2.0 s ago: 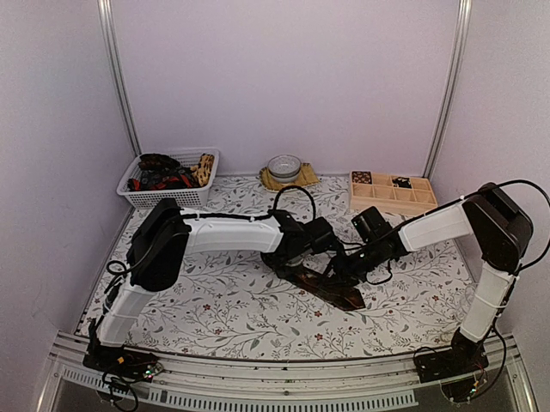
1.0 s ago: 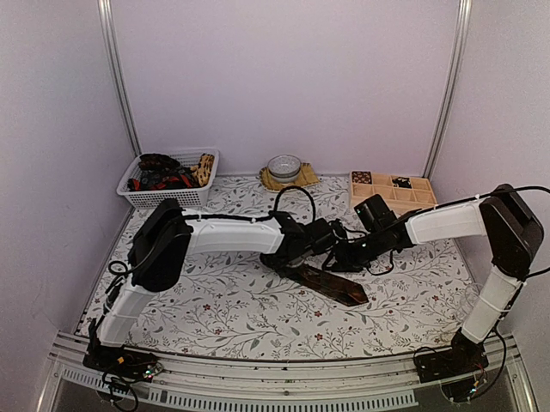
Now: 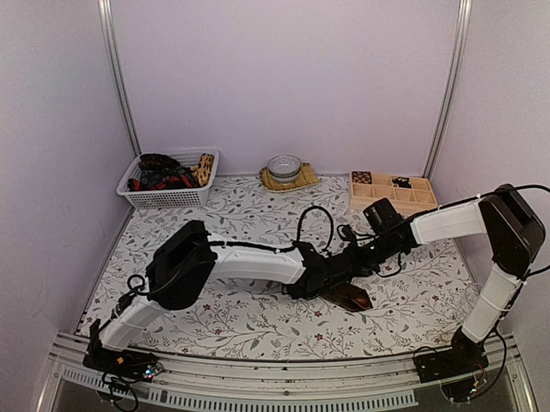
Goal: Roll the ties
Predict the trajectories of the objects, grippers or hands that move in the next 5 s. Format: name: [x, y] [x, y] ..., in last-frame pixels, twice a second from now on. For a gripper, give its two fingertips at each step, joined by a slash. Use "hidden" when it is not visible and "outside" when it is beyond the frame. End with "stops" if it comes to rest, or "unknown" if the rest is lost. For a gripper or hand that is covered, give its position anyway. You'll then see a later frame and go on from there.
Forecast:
left gripper: [287, 279]/[292, 268] [289, 278]/[294, 267] [283, 275]/[289, 264] [280, 272]/[287, 261] [278, 270]/[286, 260] [282, 273]/[296, 267] [288, 247]/[309, 234] [277, 239]/[292, 230] [265, 238]/[272, 234] [267, 246]/[275, 242] [268, 253]/[277, 248]
right gripper: [333, 269]/[342, 273] [336, 268]/[345, 272] [337, 268]/[345, 272] [337, 268]/[345, 272] [337, 268]/[345, 272] [337, 268]/[345, 272] [330, 253]/[339, 258] [308, 249]/[316, 257] [287, 249]/[293, 260] stops

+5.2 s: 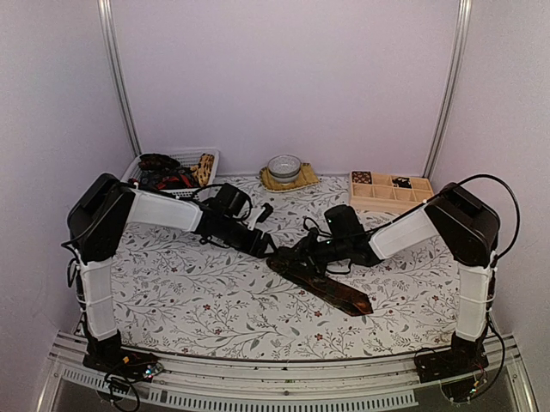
left gripper: [268, 257]/[278, 251] [268, 263]/[276, 253] [269, 271]/[273, 256] [276, 269]/[285, 256] [279, 269]/[288, 257] [277, 273]/[288, 260] [275, 274]/[286, 260] [276, 273]/[289, 260] [280, 275]/[292, 262] [268, 256]/[284, 243] [260, 241]/[276, 233]

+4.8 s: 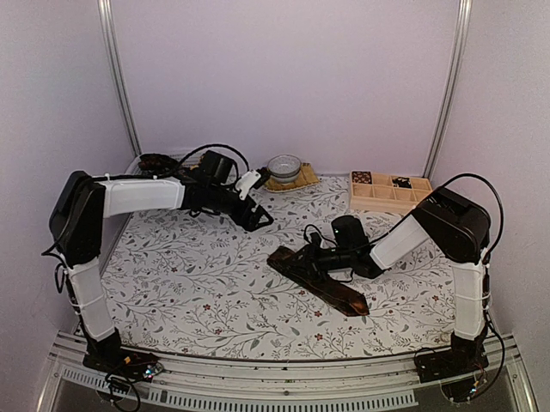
dark brown patterned tie: [318, 284] [318, 284] [317, 285] [315, 286] [315, 287] [315, 287] [309, 285] [305, 287] [299, 286] [293, 291] [288, 294]
left gripper: [252, 231]/[273, 221] [271, 253]/[278, 248] [272, 256]/[282, 251] [274, 259]/[286, 253] [272, 263]/[283, 257] [272, 264]/[282, 258] [272, 264]/[280, 260] [272, 260]/[280, 258] [274, 264]/[283, 260] [273, 272]/[282, 266] [271, 274]/[281, 267]
right gripper: [289, 258]/[296, 269] [289, 258]/[296, 269] [286, 260]/[293, 270] [283, 262]/[291, 271] [282, 262]/[290, 271] [285, 261]/[291, 269] [301, 258]/[314, 266] [327, 246]/[337, 254] [349, 248]/[360, 255] [355, 242]/[367, 250] [357, 239]/[370, 248]

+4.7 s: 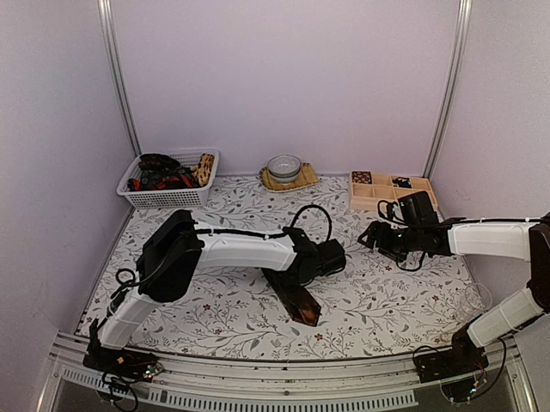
left gripper: [272, 275]/[282, 268] [272, 274]/[284, 268] [279, 276]/[294, 270] [269, 249]/[288, 240] [261, 241]/[278, 232] [258, 255]/[268, 249] [257, 269]/[262, 265] [257, 274]/[262, 269] [260, 274]/[264, 268] [260, 271]/[265, 266] [260, 259]/[265, 255]
right gripper: [357, 239]/[370, 248] [357, 239]/[370, 247] [353, 237]/[366, 245] [328, 239]/[340, 247] [302, 246]/[313, 253] [279, 254]/[288, 261] [267, 259]/[275, 266] [265, 261]/[274, 268] [265, 263]/[273, 271] [268, 264]/[276, 274] [272, 267]/[279, 278]

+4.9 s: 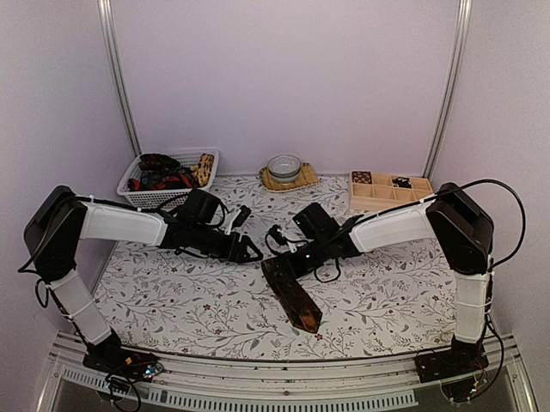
left gripper: [258, 260]/[263, 256] [267, 257]/[273, 254] [267, 268]/[274, 262] [269, 269]/[276, 263] [267, 271]/[274, 265] [268, 272]/[275, 266] [267, 274]/[275, 267] [268, 280]/[278, 271] [276, 297]/[288, 285] [282, 306]/[293, 292] [284, 309]/[295, 294]
right gripper: [272, 267]/[279, 278] [272, 268]/[280, 279] [272, 268]/[280, 279] [272, 269]/[280, 280] [272, 269]/[280, 280] [273, 270]/[281, 281] [282, 267]/[293, 278] [315, 257]/[333, 267] [322, 255]/[341, 264] [315, 257]/[331, 268] [302, 263]/[315, 277]

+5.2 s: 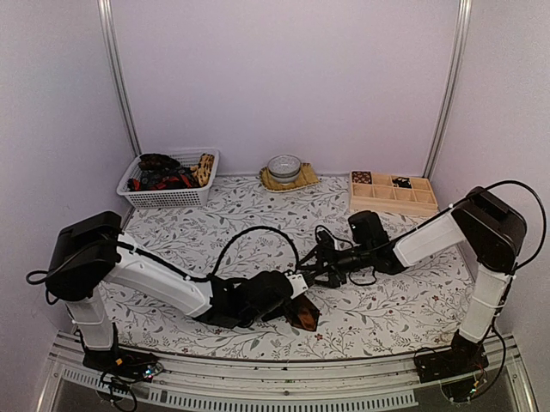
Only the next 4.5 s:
left gripper: [285, 310]/[296, 294] [283, 314]/[296, 297] [281, 318]/[297, 299] [275, 319]/[293, 300] [261, 314]/[279, 299] [246, 309]/[265, 298] [254, 301]/[269, 292] [264, 295]/[275, 287] [263, 299]/[274, 290] [260, 306]/[271, 294]
right gripper: [297, 265]/[308, 281] [293, 272]/[304, 286] [289, 279]/[301, 291] [287, 283]/[299, 294] [287, 283]/[298, 293] stops

